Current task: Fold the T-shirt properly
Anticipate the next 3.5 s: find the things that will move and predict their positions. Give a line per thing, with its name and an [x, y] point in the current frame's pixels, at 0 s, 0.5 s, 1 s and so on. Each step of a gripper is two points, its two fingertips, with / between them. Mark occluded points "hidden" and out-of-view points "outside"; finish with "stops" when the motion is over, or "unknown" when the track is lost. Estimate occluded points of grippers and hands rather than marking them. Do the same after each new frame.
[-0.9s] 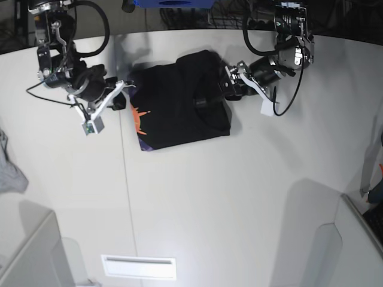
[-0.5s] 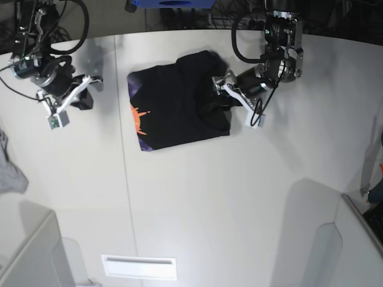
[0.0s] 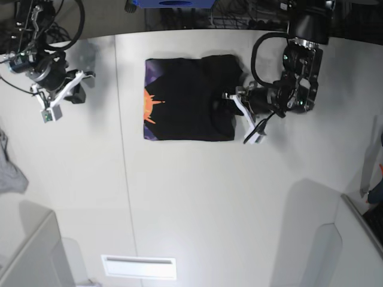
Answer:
black T-shirt with orange sun print: [191, 99] [205, 91] [206, 100] [206, 100] [205, 96] stops
robot's left gripper: [225, 108]/[221, 107] [216, 124]/[215, 120] [200, 127]/[201, 122] [200, 131]/[201, 124] [207, 208]/[202, 173] [296, 114]/[296, 114] outside outside
robot's right gripper: [82, 106]/[82, 106] [88, 93]/[88, 93] [81, 86]/[81, 86] [81, 87]/[81, 87] [82, 83]/[82, 83] [63, 45]/[63, 45] outside outside

